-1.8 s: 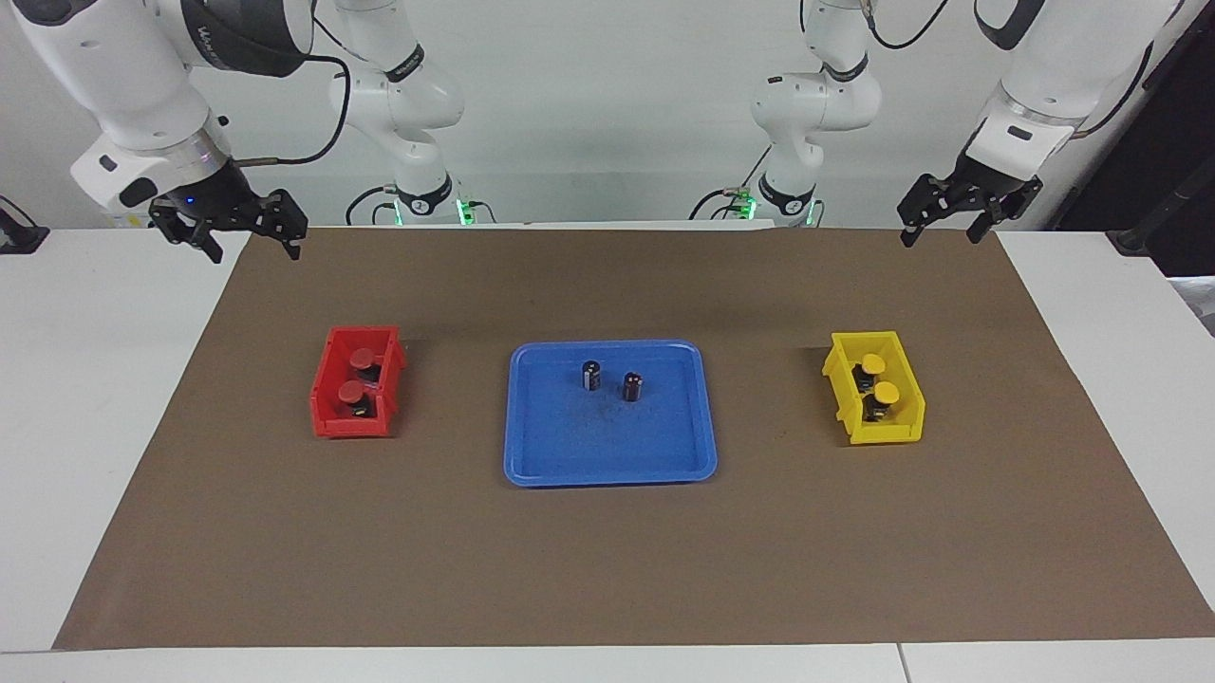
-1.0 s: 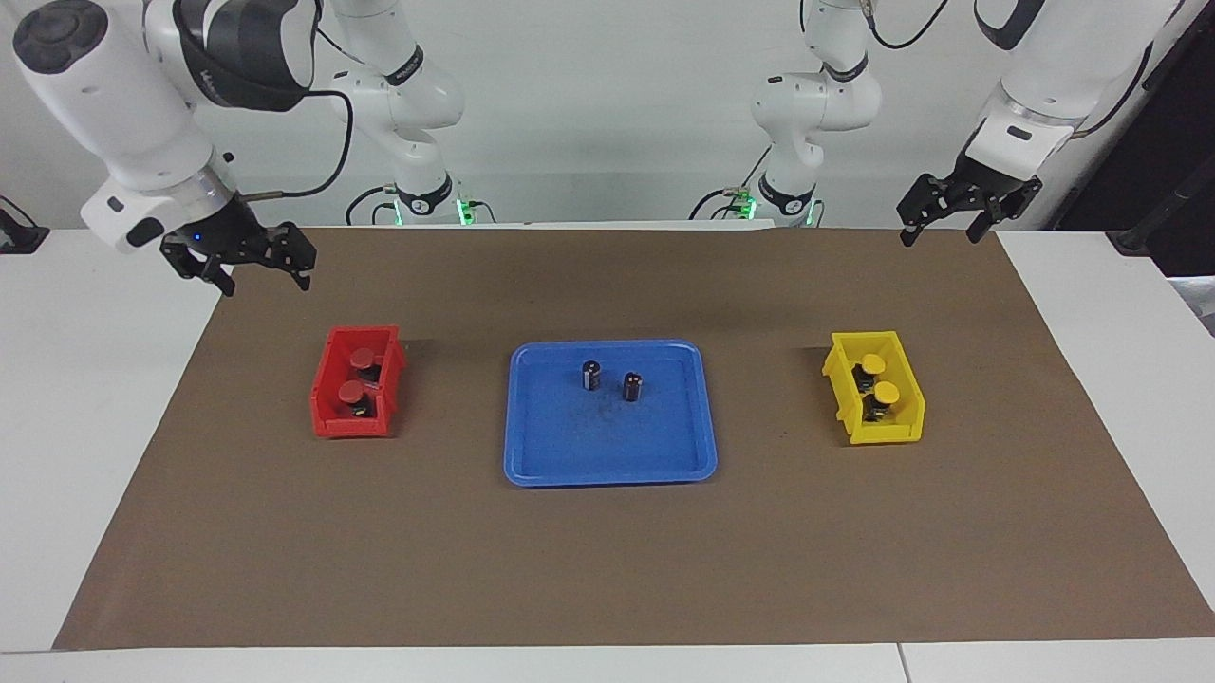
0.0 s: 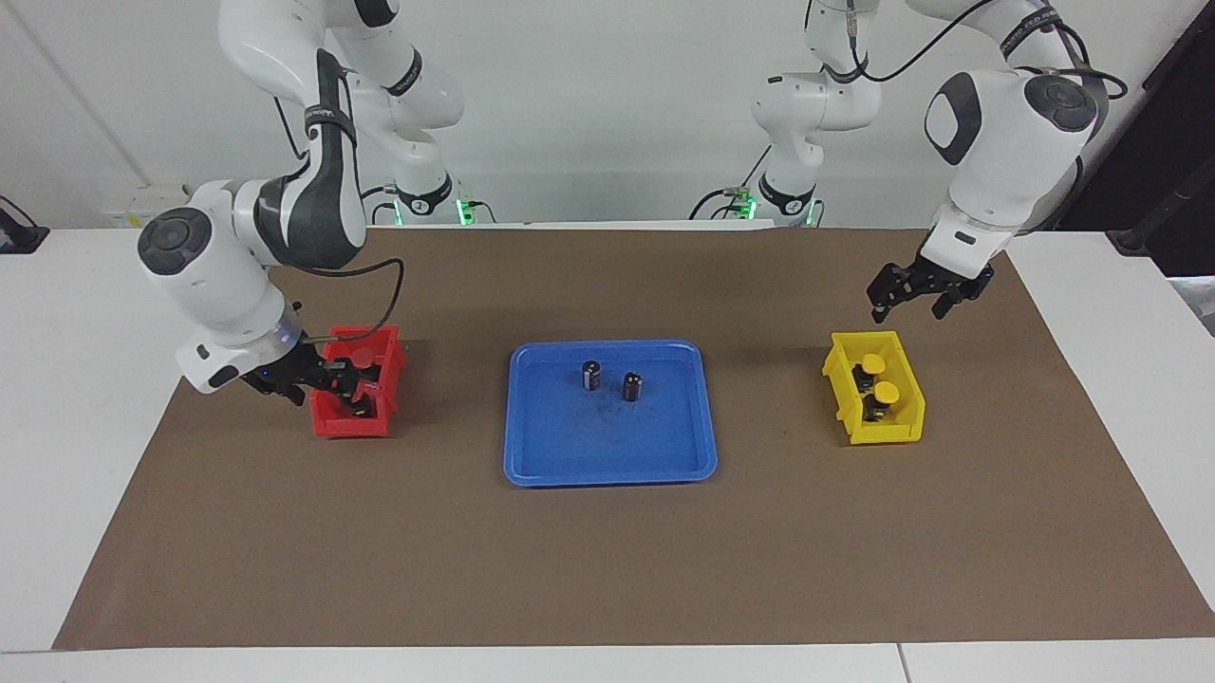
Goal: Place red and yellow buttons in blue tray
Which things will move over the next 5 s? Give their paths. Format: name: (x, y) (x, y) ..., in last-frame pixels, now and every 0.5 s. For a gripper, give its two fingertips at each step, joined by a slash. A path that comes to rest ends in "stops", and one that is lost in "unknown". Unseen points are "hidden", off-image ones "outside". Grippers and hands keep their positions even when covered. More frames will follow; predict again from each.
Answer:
red button: (355, 398) (355, 398) (355, 398) (355, 398) (355, 398) (355, 398) (367, 389) (436, 398) (548, 431) (555, 439) (555, 440)
robot's left gripper: (881, 319)/(937, 314) (877, 336)/(933, 332) (872, 348)/(924, 343) (870, 360)/(916, 354) (865, 359)/(903, 354) (860, 366)/(898, 360) (858, 367)/(894, 361) stops
robot's right gripper: (302, 401)/(346, 401) (322, 398)/(364, 398) (329, 395)/(370, 395) (333, 396)/(371, 396) (339, 396)/(372, 395) (342, 396)/(366, 395) (321, 374)/(348, 372) (435, 383)/(463, 384) (536, 428)/(561, 431) stops

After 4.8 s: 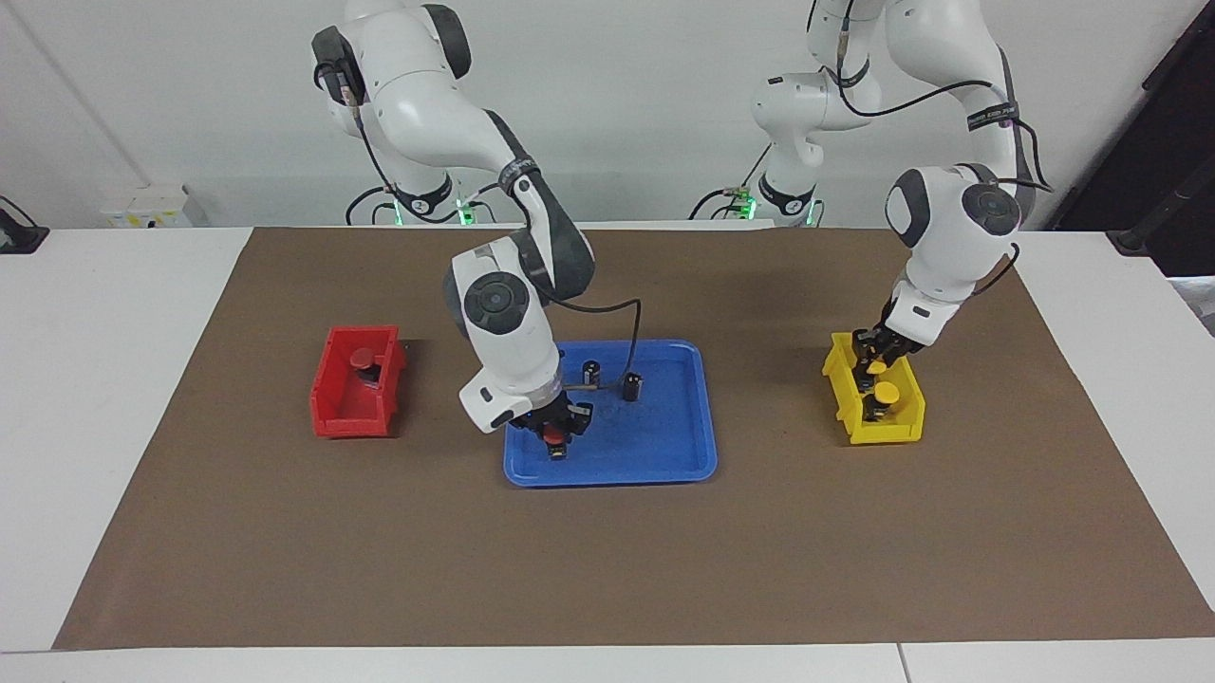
yellow button: (869, 372) (875, 364) (881, 335) (761, 360) (663, 388) (645, 413) (642, 423) (641, 423) (637, 423) (633, 431) (632, 433)
robot's left gripper: (864, 369)/(885, 366) (878, 352)/(900, 349) (882, 326)/(906, 321) (752, 355)/(775, 348) (648, 385)/(670, 377) (630, 413)/(652, 405) (630, 420)/(653, 413) (631, 419)/(655, 415) (627, 420)/(651, 415) (620, 425)/(652, 417) (635, 426)/(687, 412)
robot's right gripper: (542, 436)/(566, 438) (526, 428)/(578, 433) (397, 405)/(459, 403) (336, 373)/(390, 365) (331, 370)/(380, 364) (340, 365)/(381, 360) (332, 365)/(371, 360) (337, 366)/(373, 360) (345, 365)/(368, 362) (327, 354)/(352, 350) (353, 340)/(381, 338)

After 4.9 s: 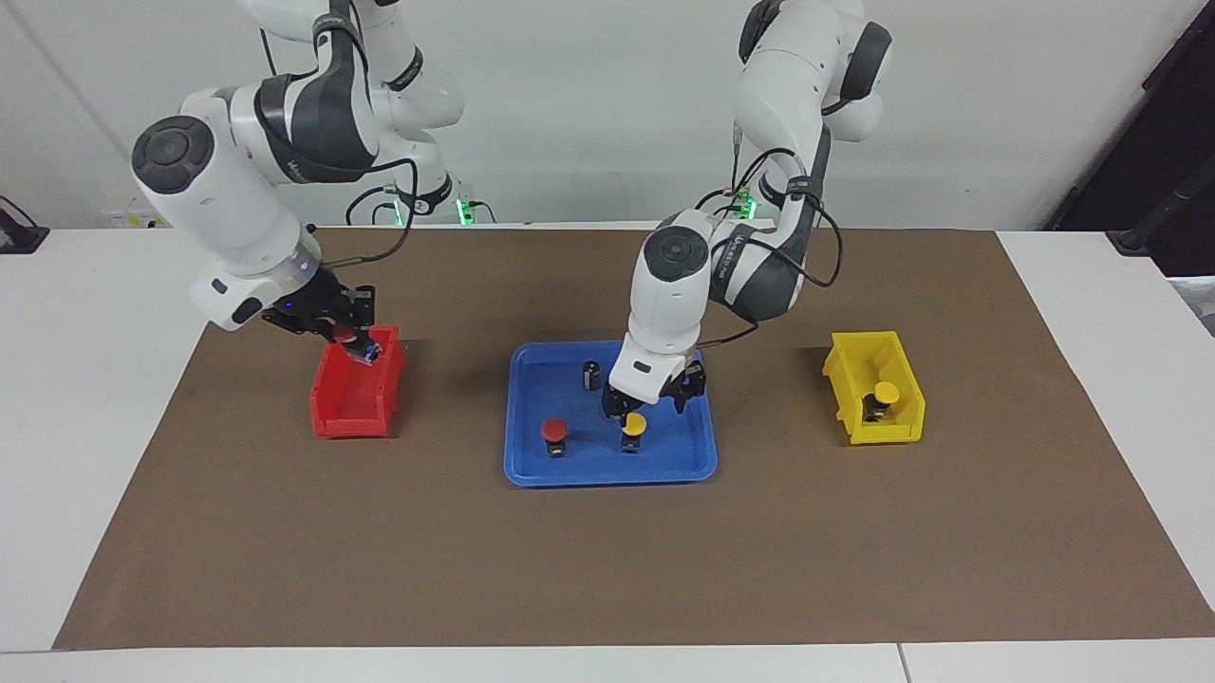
red button: (359, 345) (442, 355) (570, 405) (589, 424) (590, 434) stops
robot's left gripper: (624, 425)/(673, 413) (765, 398)/(820, 378) (885, 350)/(941, 342) (884, 282)/(940, 276) (885, 236)/(944, 233) (875, 312)/(931, 308) (863, 393)/(911, 387) (873, 395)/(909, 390) (872, 397)/(903, 393) stops
robot's right gripper: (336, 338)/(364, 335) (441, 351)/(469, 352) (558, 397)/(584, 401) (576, 418)/(602, 424) (575, 428)/(599, 434) (575, 427)/(598, 433) (576, 429)/(601, 436) (572, 425)/(603, 433) (559, 418)/(592, 425) (359, 371)/(424, 376) (238, 276)/(307, 282)

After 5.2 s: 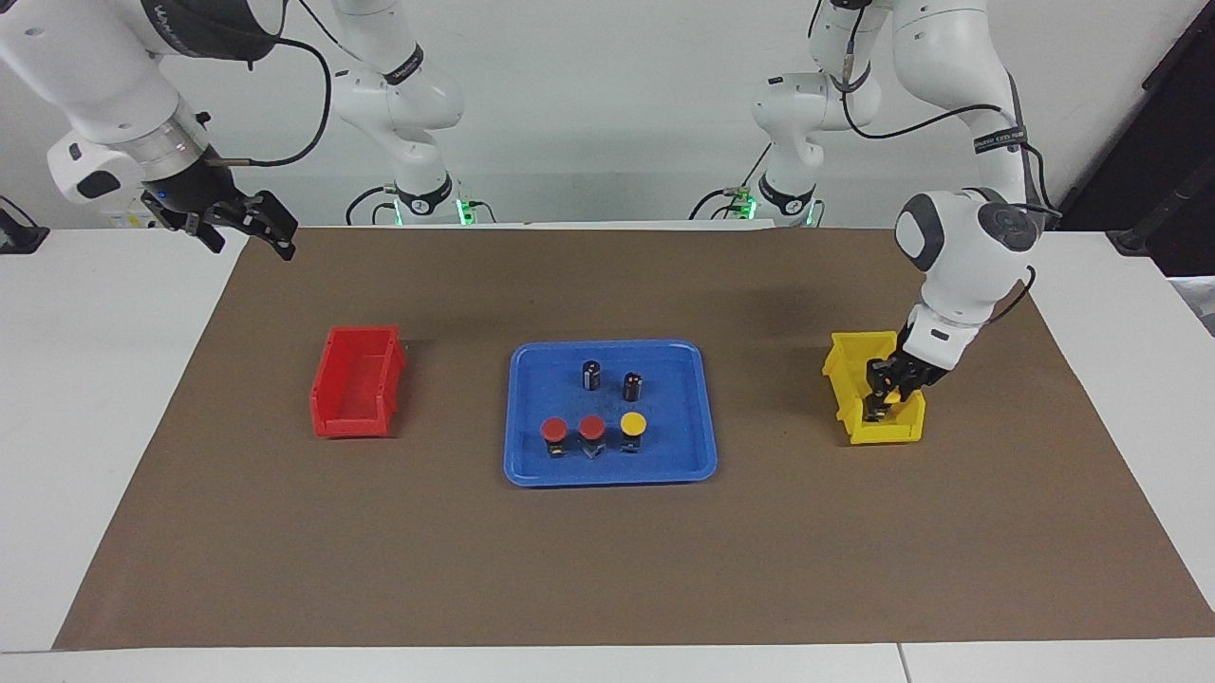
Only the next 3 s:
yellow button: (883, 402) (886, 375) (768, 394) (675, 420) (676, 437) stops
robot's left gripper: (879, 403)/(901, 399) (897, 365)/(921, 361) (708, 371)/(731, 365) (666, 425)/(688, 417) (669, 444)/(691, 436) (662, 442)/(713, 425) (724, 369)/(784, 354)

